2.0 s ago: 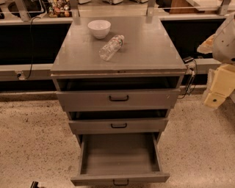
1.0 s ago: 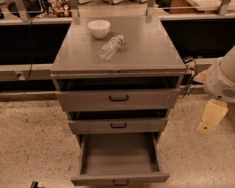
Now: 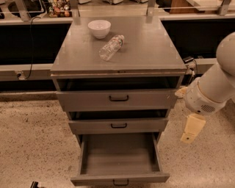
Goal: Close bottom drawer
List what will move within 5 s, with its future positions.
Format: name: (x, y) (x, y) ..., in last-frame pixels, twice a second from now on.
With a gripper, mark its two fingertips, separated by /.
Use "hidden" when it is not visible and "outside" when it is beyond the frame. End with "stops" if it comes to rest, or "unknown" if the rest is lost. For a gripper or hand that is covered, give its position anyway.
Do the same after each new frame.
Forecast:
robot gripper with yellow fingers: (176, 94)/(185, 142) (169, 99)/(177, 147) (147, 113)/(150, 161) (143, 113)/(146, 159) (132, 125)/(135, 169) (123, 133)/(124, 175) (119, 137)/(119, 179) (122, 141)/(119, 181) (123, 145)/(119, 183) (124, 150)/(120, 184) (125, 155)/(121, 184)

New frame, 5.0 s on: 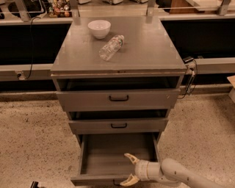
robot gripper with yellow fingers: (125, 155)/(121, 184) (127, 167)/(125, 180) (133, 176)/(132, 178) (132, 176)/(131, 178) (131, 177)/(130, 179) (130, 179)/(130, 181) (131, 181)/(130, 183) (132, 184)/(131, 186) (131, 187)/(131, 187) (132, 184)/(131, 186) (132, 181)/(131, 183)

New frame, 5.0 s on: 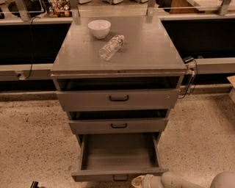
grey drawer with black handle: (120, 158) (119, 157) (119, 153) (119, 151) (119, 151) (119, 149) (119, 145) (119, 144) (119, 143) (119, 141) (119, 140)
robot gripper with yellow fingers: (132, 181)/(131, 183) (130, 179)/(130, 181) (129, 175)/(129, 177) (129, 172)/(128, 174) (127, 171)/(127, 173) (126, 167)/(125, 169) (127, 160)/(127, 162) (127, 158)/(127, 160) (127, 156)/(127, 158) (127, 153)/(127, 155) (128, 149)/(128, 151)

